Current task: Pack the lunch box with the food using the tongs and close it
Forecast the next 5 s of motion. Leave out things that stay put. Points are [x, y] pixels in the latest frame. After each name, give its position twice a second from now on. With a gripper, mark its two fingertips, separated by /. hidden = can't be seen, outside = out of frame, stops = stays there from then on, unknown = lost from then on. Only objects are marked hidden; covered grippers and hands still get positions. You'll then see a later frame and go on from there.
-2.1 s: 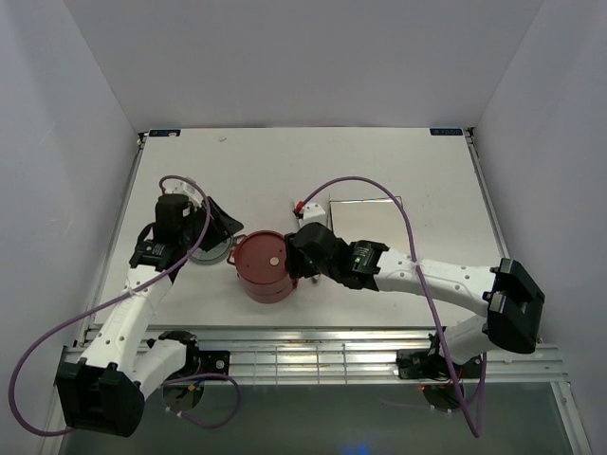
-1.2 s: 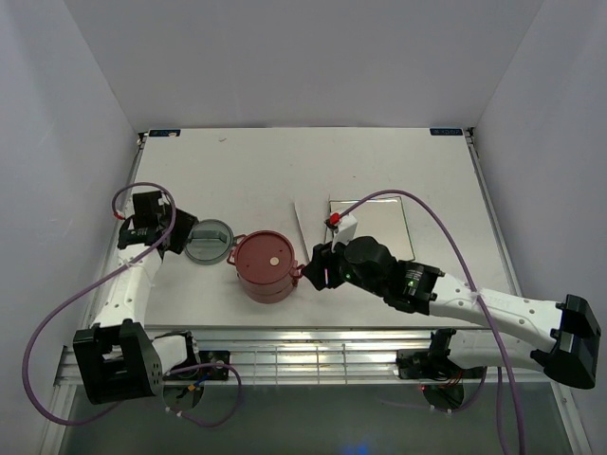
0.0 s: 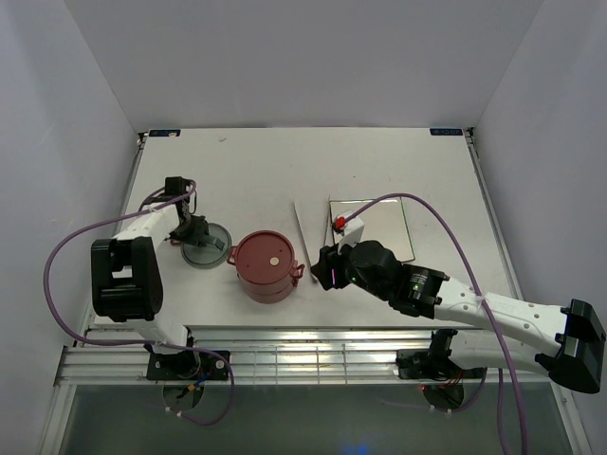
glass lid with red handles: [206, 246] [191, 212] [242, 233] [260, 247] [265, 254] stops
robot's left gripper: [203, 243]/[205, 236] [187, 211]/[189, 202] [241, 227]/[245, 218] [263, 252]/[268, 244] [257, 259]/[275, 230] [245, 216]/[256, 182] [191, 111]/[217, 87] [167, 161]/[186, 141] [192, 213]/[207, 196] stops
robot's right gripper: [311, 268]/[326, 260] [316, 267]/[331, 259] [317, 268]/[332, 260] [319, 270]/[334, 261] [317, 265]/[333, 255] [301, 258]/[314, 244] [265, 242]/[275, 227] [254, 250]/[260, 237] [266, 250]/[268, 242] [264, 251]/[266, 243] [262, 256]/[265, 248]

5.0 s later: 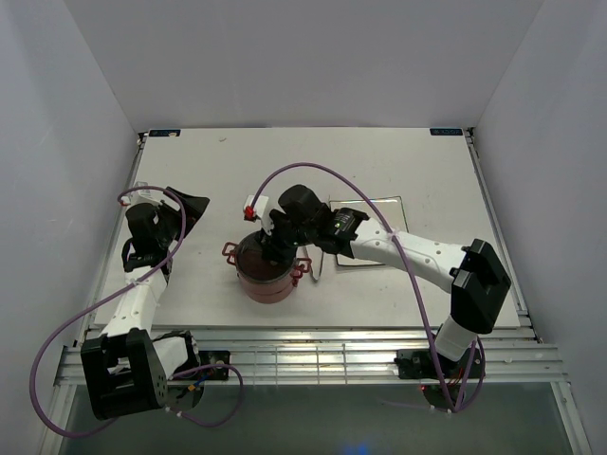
robot's left gripper: [193, 216]/[207, 199] [193, 216]/[207, 199] [193, 216]/[207, 198] [193, 214]/[207, 197] [193, 213]/[207, 196] [193, 214]/[207, 197] [193, 214]/[207, 197] [193, 211]/[207, 195] [209, 210]/[228, 199] [228, 212]/[233, 211] [246, 224]/[246, 224]
robot's right gripper: [262, 257]/[265, 249] [262, 257]/[265, 249] [261, 252]/[264, 244] [260, 252]/[264, 244] [263, 255]/[268, 245] [260, 257]/[265, 247] [258, 257]/[263, 248] [258, 258]/[266, 244] [265, 255]/[276, 235] [297, 278]/[307, 261] [309, 285]/[319, 272]

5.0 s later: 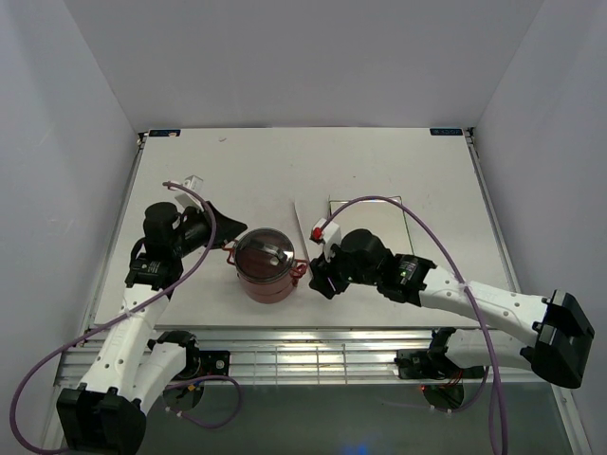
robot's left gripper: [246, 225]/[246, 225] [246, 224]/[246, 224] [247, 227]/[247, 227] [248, 231]/[248, 231] [247, 231]/[247, 231] [247, 230]/[247, 230] [246, 230]/[246, 230] [243, 227]/[243, 227] [243, 227]/[243, 227] [253, 219]/[253, 219] [265, 204]/[275, 217]
robot's right gripper: [309, 284]/[320, 271] [308, 272]/[314, 266] [311, 285]/[322, 274] [295, 275]/[309, 259] [298, 273]/[311, 257] [300, 271]/[313, 255] [300, 271]/[313, 255] [297, 274]/[308, 257] [297, 274]/[309, 257] [307, 269]/[319, 250] [314, 274]/[326, 256]

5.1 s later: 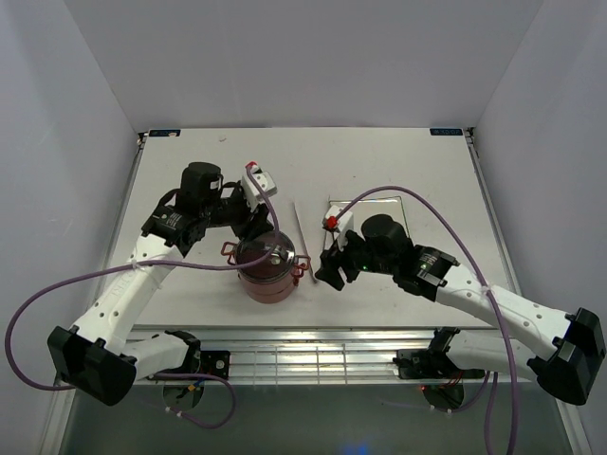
glass lid with red handles: [265, 254] [265, 254] [265, 255] [266, 253] [266, 245] [263, 240] stops
red stacked lunch box: [265, 266] [265, 266] [265, 266] [267, 264] [266, 257] [264, 252] stops
robot's left gripper: [267, 211]/[275, 226] [268, 226]/[272, 250] [269, 238]/[272, 258] [276, 239]/[278, 253] [267, 227]/[272, 241] [263, 221]/[270, 234] stops
robot's right gripper: [315, 275]/[326, 256] [317, 286]/[326, 266] [316, 285]/[325, 265] [310, 261]/[321, 245] [306, 240]/[318, 230] [300, 228]/[305, 225] [298, 232]/[302, 230] [297, 237]/[303, 234] [299, 241]/[304, 238] [299, 246]/[304, 243] [296, 243]/[299, 241]

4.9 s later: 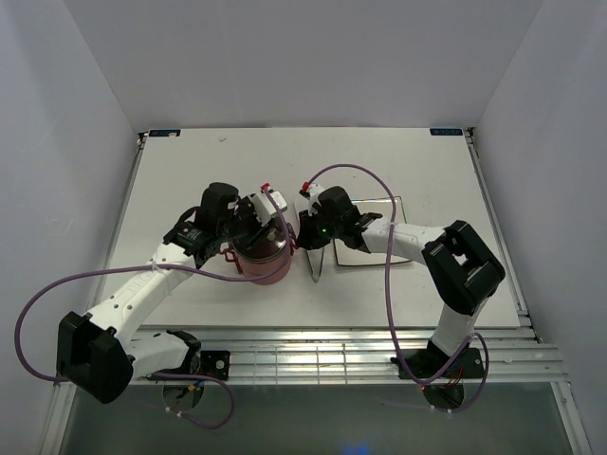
robot's right gripper: [296, 243]/[299, 242] [291, 239]/[293, 238] [301, 230]/[304, 228] [302, 213]/[304, 212] [296, 231]/[297, 230] [296, 214]/[297, 214] [291, 232]/[291, 232] [295, 232]/[295, 232] [289, 226]/[289, 226] [287, 227]/[287, 227] [289, 220]/[289, 220]

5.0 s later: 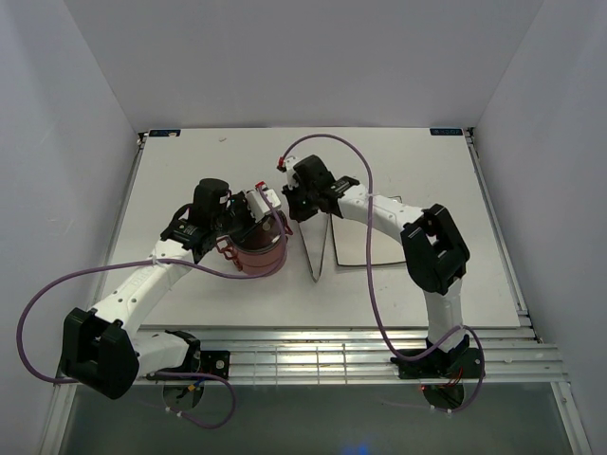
glass lid with red handles: [254, 229] [252, 228] [251, 227] [248, 227] [248, 227] [247, 226] [246, 227] [245, 228] [244, 229] [240, 232] [239, 232]
red stacked lunch box: [256, 243] [254, 241] [253, 241] [250, 241] [250, 241] [250, 240] [249, 241] [247, 242] [246, 244] stops
robot's left gripper: [258, 215]/[262, 223] [255, 214]/[260, 222] [255, 214]/[260, 222] [251, 213]/[256, 221] [253, 213]/[257, 221] [251, 212]/[255, 220] [249, 212]/[254, 220] [248, 213]/[252, 222] [247, 213]/[251, 221] [234, 202]/[251, 229] [208, 174]/[238, 189]
robot's right gripper: [290, 218]/[290, 218] [284, 227]/[284, 227] [291, 217]/[291, 217] [277, 228]/[277, 228] [277, 229]/[277, 229] [292, 224]/[292, 224] [288, 231]/[288, 231] [276, 236]/[276, 236] [276, 238]/[276, 238] [283, 239]/[283, 239] [292, 215]/[293, 214]

